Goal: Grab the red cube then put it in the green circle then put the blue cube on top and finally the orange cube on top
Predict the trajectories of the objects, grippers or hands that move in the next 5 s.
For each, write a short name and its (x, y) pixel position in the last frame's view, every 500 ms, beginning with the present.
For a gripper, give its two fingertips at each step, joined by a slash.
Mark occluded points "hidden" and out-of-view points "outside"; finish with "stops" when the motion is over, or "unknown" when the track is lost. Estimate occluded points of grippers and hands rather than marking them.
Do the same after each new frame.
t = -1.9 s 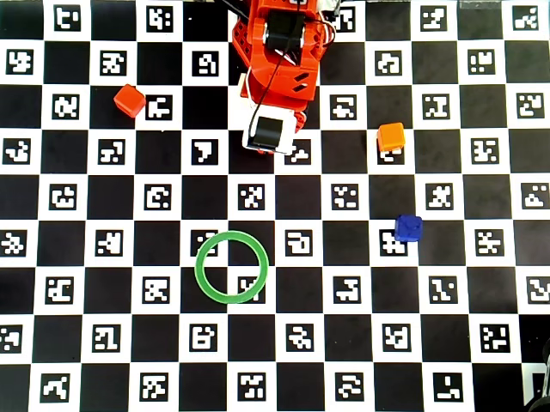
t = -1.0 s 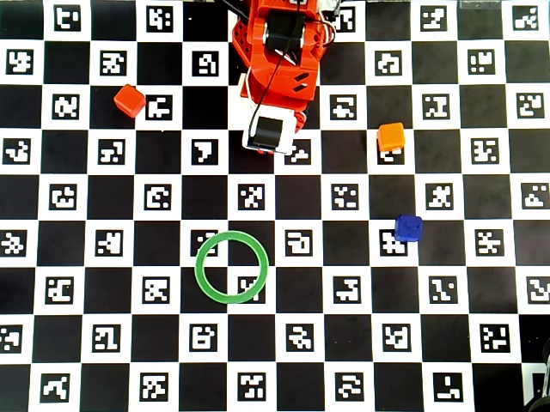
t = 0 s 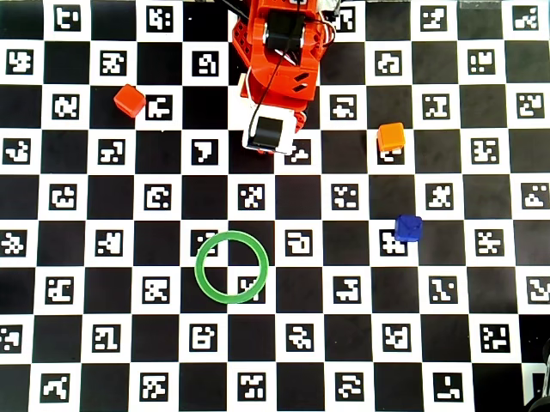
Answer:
red robot gripper: (269, 153)/(260, 152) (269, 153)/(260, 152) (269, 153)/(260, 152) (269, 153)/(260, 152) (269, 153)/(260, 152) (272, 155)/(263, 153) (263, 159)/(255, 155) (209, 164)/(206, 155) (147, 157)/(158, 134) (110, 125)/(148, 92) (92, 110)/(147, 71)

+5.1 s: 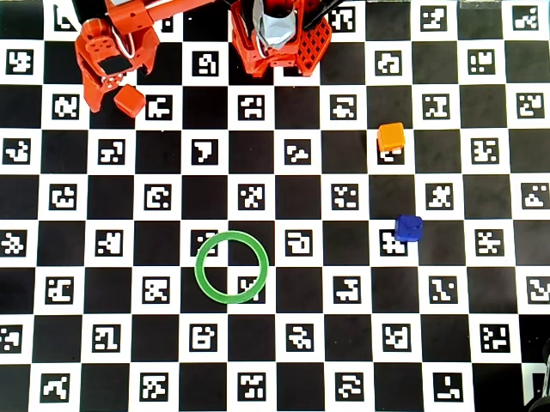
red cube: (130, 100) (130, 100) (130, 100) (130, 100) (132, 100) (134, 100) (137, 112) hidden hidden hidden hidden
red robot gripper: (95, 112)/(149, 73) (97, 117)/(150, 81) (110, 121)/(157, 86) (111, 120)/(152, 89) (116, 114)/(148, 91) (119, 111)/(147, 91) (123, 124)/(150, 103) (144, 161)/(166, 138) (177, 209)/(189, 182) (205, 246)/(210, 218) (226, 268)/(227, 238)

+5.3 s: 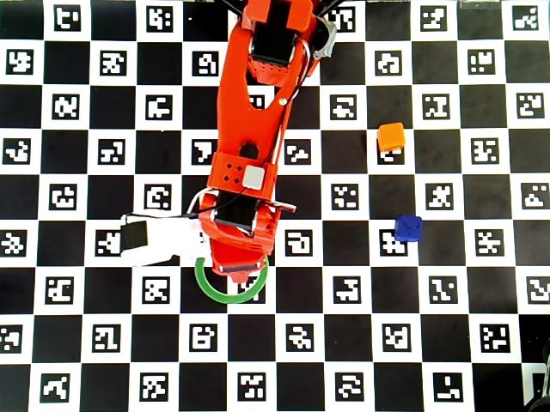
red robot gripper: (239, 282)/(237, 251) (245, 286)/(242, 253) (235, 286)/(234, 253) (235, 286)/(233, 253) (235, 286)/(233, 253) (235, 292)/(233, 252) (234, 301)/(230, 251) (226, 306)/(225, 247) (229, 295)/(233, 232) (236, 285)/(243, 219) (285, 283)/(288, 212)

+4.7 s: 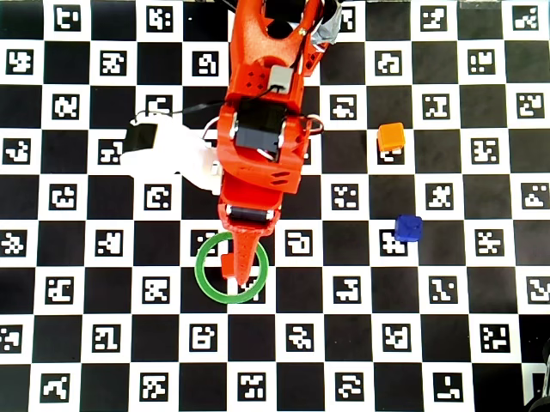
blue cube: (408, 228) (408, 228) (408, 228) (408, 228) (408, 228) hidden (408, 228) (408, 228) (407, 228) (397, 228) (378, 238)
red robot gripper: (242, 284)/(249, 215) (315, 282)/(315, 210) (388, 252)/(388, 196) (400, 257)/(409, 203) (410, 262)/(419, 209) (408, 269)/(415, 214) (408, 268)/(414, 215) (411, 253)/(414, 215) (411, 248)/(413, 215) (402, 248)/(405, 215) (367, 261)/(369, 228)

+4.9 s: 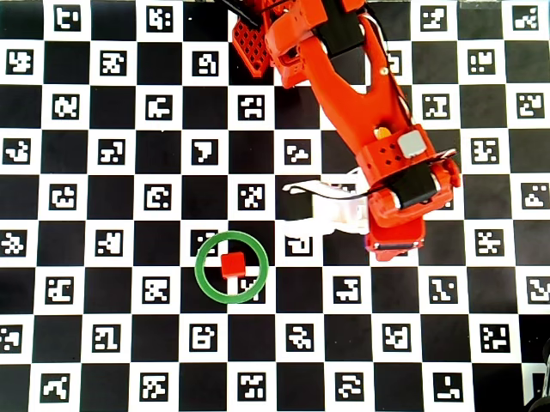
red robot gripper: (383, 259)/(384, 226) (304, 270)/(306, 238) (270, 278)/(270, 245) (247, 285)/(244, 251) (230, 288)/(229, 252) (232, 286)/(231, 251) (233, 285)/(232, 251) (233, 287)/(232, 251) (234, 293)/(233, 251) (238, 296)/(235, 249) (253, 294)/(248, 240)

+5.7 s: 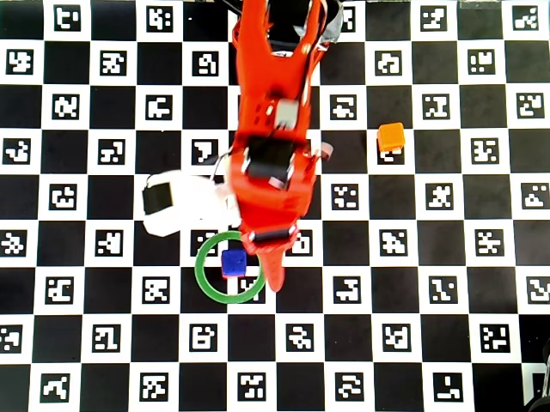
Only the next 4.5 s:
red robot gripper: (275, 290)/(266, 227) (310, 255)/(298, 189) (345, 220)/(331, 150) (351, 202)/(346, 142) (367, 184)/(371, 127) (389, 173)/(391, 119) (404, 172)/(400, 119) (401, 177)/(398, 124) (398, 172)/(396, 125) (396, 165)/(395, 125)

